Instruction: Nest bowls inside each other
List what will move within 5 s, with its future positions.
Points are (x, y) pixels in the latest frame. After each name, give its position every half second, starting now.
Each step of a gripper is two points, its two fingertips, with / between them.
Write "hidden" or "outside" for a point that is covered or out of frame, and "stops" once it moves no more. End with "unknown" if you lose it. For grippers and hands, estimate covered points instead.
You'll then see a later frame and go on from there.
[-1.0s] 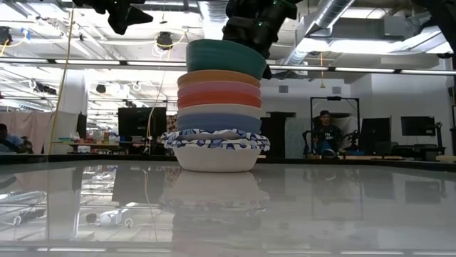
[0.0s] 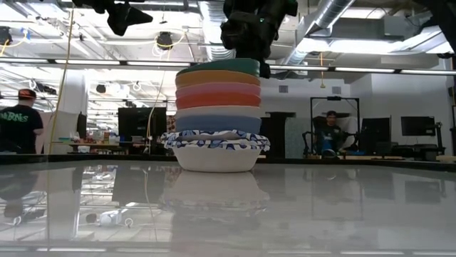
robot's left gripper: (151, 21)/(146, 3) (150, 25)/(144, 7) (149, 27)/(143, 8) (146, 30)/(139, 12) (141, 23)/(134, 4) (159, 29)/(149, 9) (181, 41)/(171, 22) (194, 68)/(189, 53) (194, 54)/(190, 36) outside (127, 8)/outside
robot's right gripper: (231, 78)/(235, 87) (232, 78)/(238, 91) (235, 71)/(241, 83) (227, 57)/(227, 73) (230, 58)/(230, 73) outside outside outside outside outside outside

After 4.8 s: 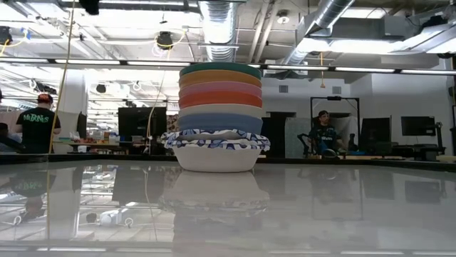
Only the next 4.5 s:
robot's left gripper: outside (129, 41)/(122, 22) (128, 72)/(120, 55) (122, 83)/(110, 67) (119, 74)/(104, 57) (116, 84)/(102, 66) stops
robot's right gripper: outside outside/(357, 5) (367, 34)/(354, 51) (364, 49)/(353, 64) (365, 58)/(353, 72) stops

